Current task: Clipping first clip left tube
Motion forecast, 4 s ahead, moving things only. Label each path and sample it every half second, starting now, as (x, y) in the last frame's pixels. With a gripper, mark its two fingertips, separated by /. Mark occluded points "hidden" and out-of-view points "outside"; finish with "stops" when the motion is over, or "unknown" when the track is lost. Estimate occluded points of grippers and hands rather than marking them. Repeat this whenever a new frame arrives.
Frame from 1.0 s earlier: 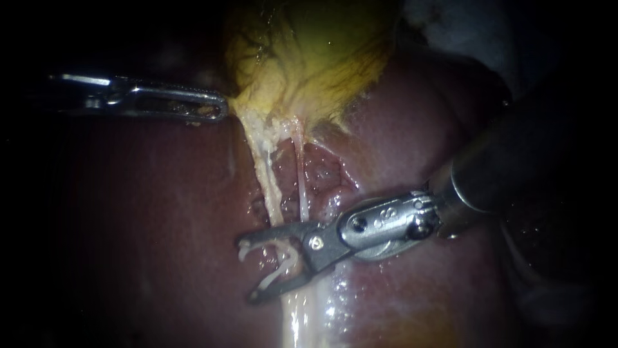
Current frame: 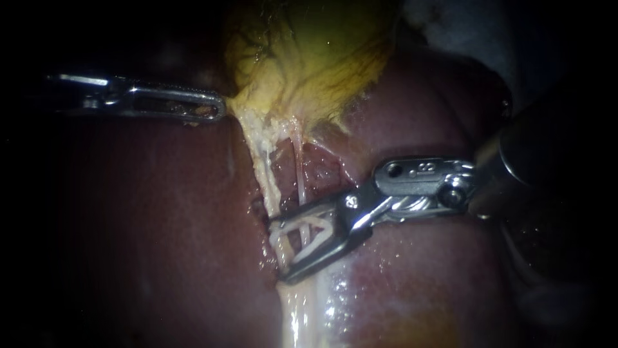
white surgical clip: (302, 239) (318, 224) (318, 220) (310, 219) (297, 232) (284, 250) (277, 256) (272, 260) (268, 262)
right gripper: (270, 223)/(283, 280) (290, 212)/(298, 264) (292, 210)/(301, 254) (283, 212)/(292, 252) (269, 227)/(284, 266) (255, 245)/(276, 285) (247, 255)/(264, 287) (241, 264)/(252, 285) (238, 269)/(244, 283)

